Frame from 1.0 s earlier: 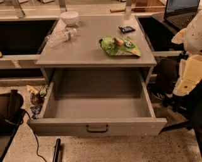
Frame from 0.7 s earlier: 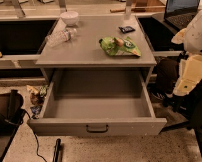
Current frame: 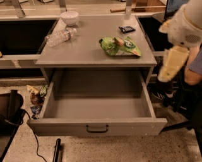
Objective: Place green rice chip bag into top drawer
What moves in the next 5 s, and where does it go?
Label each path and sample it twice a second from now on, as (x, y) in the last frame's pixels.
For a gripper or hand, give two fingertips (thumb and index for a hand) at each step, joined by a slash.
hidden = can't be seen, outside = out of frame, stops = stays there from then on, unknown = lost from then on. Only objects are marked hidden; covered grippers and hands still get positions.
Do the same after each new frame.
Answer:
green rice chip bag: (120, 47) (120, 47) (120, 47) (120, 47) (120, 47) (119, 47) (119, 47) (120, 45) (121, 44) (111, 44) (104, 51)
robot gripper: (162, 80)/(160, 30) (145, 64)/(146, 19) (138, 59)/(142, 16) (129, 59)/(131, 21) (118, 60)/(119, 29) (111, 59)/(114, 36) (109, 53)/(112, 40) (113, 45)/(117, 34) (115, 43)/(120, 33) (106, 43)/(110, 30) (99, 51)/(102, 38)

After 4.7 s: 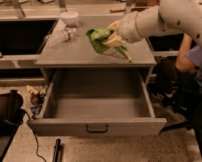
green rice chip bag: (108, 44) (102, 55) (96, 67) (96, 76) (96, 87) (101, 92) (106, 96) (110, 99) (115, 101) (119, 102) (121, 102)
robot gripper: (103, 43)/(107, 30) (97, 55)/(100, 42) (92, 67)/(94, 54) (91, 77)/(93, 64) (92, 86)/(94, 74) (94, 90)/(97, 78) (98, 94)/(101, 83) (103, 96)/(106, 86) (107, 98)/(110, 89) (109, 100)/(115, 89) (110, 101)/(119, 84)
human hand on the left: outside outside (198, 12)/(195, 9) (198, 18)/(195, 14) (201, 36)/(198, 28) stops

